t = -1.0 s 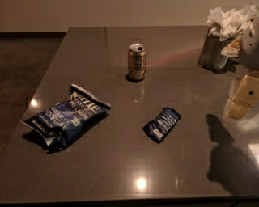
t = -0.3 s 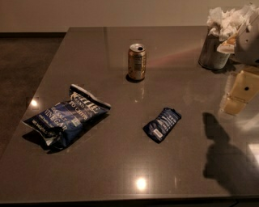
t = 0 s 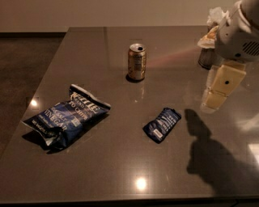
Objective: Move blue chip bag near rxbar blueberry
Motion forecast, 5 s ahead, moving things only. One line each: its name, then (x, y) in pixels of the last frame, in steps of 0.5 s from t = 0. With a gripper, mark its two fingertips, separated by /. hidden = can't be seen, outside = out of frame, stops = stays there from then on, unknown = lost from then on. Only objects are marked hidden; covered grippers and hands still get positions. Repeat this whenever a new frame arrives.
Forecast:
blue chip bag: (67, 117) (67, 117) (67, 117) (67, 117) (67, 117) (67, 117) (67, 117) (66, 117) (64, 116) (82, 114) (102, 112)
robot gripper: (207, 111)/(198, 44) (173, 108)/(162, 45) (142, 110)/(130, 50) (121, 116)/(109, 58) (108, 122)/(98, 68) (100, 126)/(91, 76) (95, 125)/(87, 83) (90, 121)/(84, 92) (86, 114)/(83, 102) (100, 107)/(97, 96) (117, 103)/(114, 92)

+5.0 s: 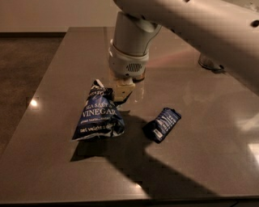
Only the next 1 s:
blue chip bag: (102, 112) (119, 112) (130, 113)
robot gripper: (117, 103)/(114, 92) (133, 102)/(130, 92) (144, 102)/(141, 92)

